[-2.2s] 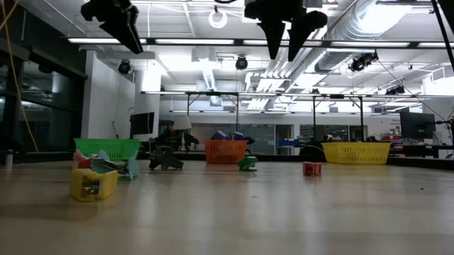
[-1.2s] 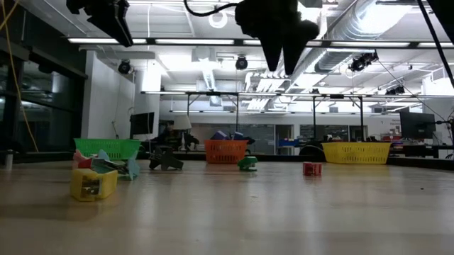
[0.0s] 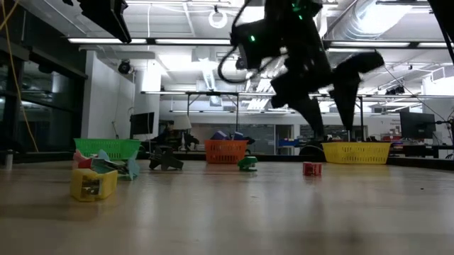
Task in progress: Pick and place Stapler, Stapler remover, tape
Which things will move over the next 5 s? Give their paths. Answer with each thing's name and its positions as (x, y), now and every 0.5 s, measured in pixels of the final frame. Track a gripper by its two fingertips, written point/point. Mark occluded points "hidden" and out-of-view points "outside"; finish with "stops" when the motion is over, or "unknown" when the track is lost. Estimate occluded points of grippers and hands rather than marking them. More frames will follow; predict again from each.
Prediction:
small red stapler: (312, 169) (312, 169) (312, 169) (315, 169) (318, 170) (319, 170) (316, 170) (257, 112) (217, 24) hidden hidden
robot's left gripper: (129, 41)/(127, 40) (129, 41)/(127, 40) (129, 41)/(127, 40) (129, 41)/(127, 40) (129, 41)/(127, 40) (129, 41)/(127, 40) (129, 41)/(127, 40) (157, 17)/(157, 15) outside outside outside
robot's right gripper: (350, 128)/(325, 134) (323, 171)/(296, 168) (338, 179)/(307, 177) (340, 174)/(306, 173) (335, 177)/(307, 174) (333, 176)/(315, 175) (325, 175)/(318, 174) (260, 118)/(258, 115) (223, 26)/(224, 23) outside outside

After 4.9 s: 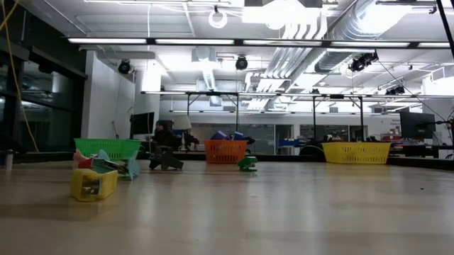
small red stapler: hidden hidden hidden hidden hidden hidden hidden hidden (161, 51) (139, 82) (125, 117)
robot's left gripper: outside outside outside outside outside outside outside (190, 7)/(189, 8) (167, 40)/(166, 41) (138, 80)/(138, 80) (125, 116)/(125, 116)
robot's right gripper: outside outside outside (201, 2)/(202, 2) outside outside outside (203, 2)/(208, 0) (222, 31)/(230, 32) (229, 39)/(237, 40) (240, 49)/(247, 49)

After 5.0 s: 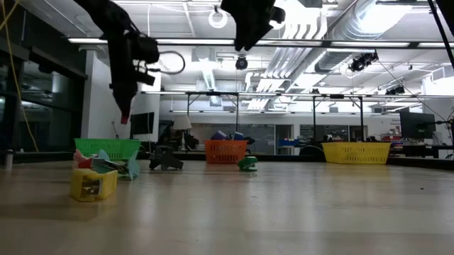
small red stapler: (125, 117) (116, 135) (113, 146) hidden hidden hidden hidden hidden hidden hidden hidden
robot's left gripper: (125, 116)/(125, 116) (116, 133)/(116, 134) (110, 141)/(110, 143) (121, 127)/(121, 130) (127, 103)/(117, 100) (128, 108)/(103, 106) (107, 137)/(77, 135) (112, 141)/(77, 140) (111, 150)/(73, 148) (106, 161)/(69, 158) (101, 161)/(76, 158)

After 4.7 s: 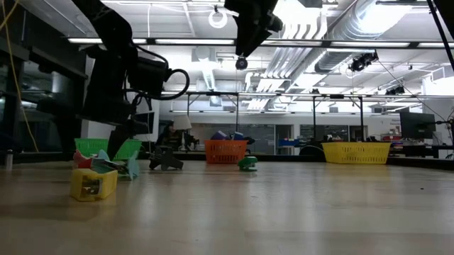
pink staple remover: (83, 160) (95, 155) (106, 149) (118, 144) (151, 73) (176, 22) (185, 4) (188, 1) stops
robot's left gripper: (106, 161)/(70, 158) (99, 160)/(79, 159) (93, 160)/(86, 159) (119, 144)/(113, 144) (155, 76)/(151, 78) (176, 20)/(174, 21) (185, 9)/(183, 11) (187, 6)/(186, 8) stops
robot's right gripper: (240, 53)/(246, 55) (240, 53)/(246, 55) (240, 53)/(246, 55) (236, 52)/(242, 54) (239, 44)/(244, 45) (204, 0)/(208, 4) outside outside outside outside outside

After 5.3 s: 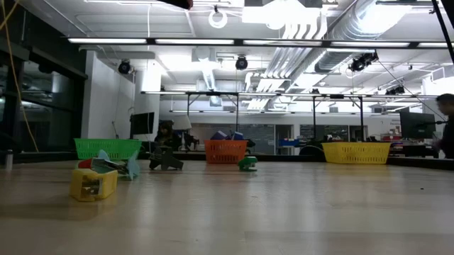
pink staple remover: (189, 1) (189, 1) (198, 10) (246, 55) (296, 97) (313, 122) (333, 133) (348, 140) hidden hidden hidden
robot's left gripper: (188, 5)/(186, 7) (188, 6)/(186, 7) (188, 6)/(185, 9) (174, 14)/(170, 17) (170, 11)/(166, 14) (165, 17)/(160, 20) (165, 16)/(160, 19) (165, 16)/(159, 19) (164, 17)/(159, 20) (155, 24)/(149, 25) (137, 55)/(132, 54)
robot's right gripper: outside outside outside (250, 48)/(254, 47) (293, 89)/(298, 87) (315, 122)/(321, 120) (329, 126)/(335, 124) (344, 135)/(352, 134) (333, 123)/(345, 122) (310, 84)/(322, 82) (295, 63)/(304, 63)

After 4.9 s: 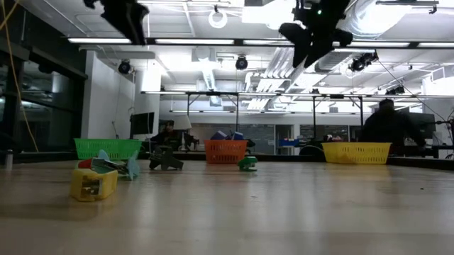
robot's left gripper: (142, 46)/(136, 45) (104, 105)/(96, 99) (100, 116)/(91, 108) (143, 106)/(143, 100) (139, 109)/(140, 104) (114, 109)/(103, 104) (107, 109)/(96, 103) (103, 134)/(87, 131) (94, 160)/(84, 161) (95, 165)/(90, 167) (94, 165)/(92, 166)
robot's right gripper: (295, 67)/(305, 67) (300, 41)/(307, 43) (303, 40)/(308, 42) (308, 38)/(312, 41) stops

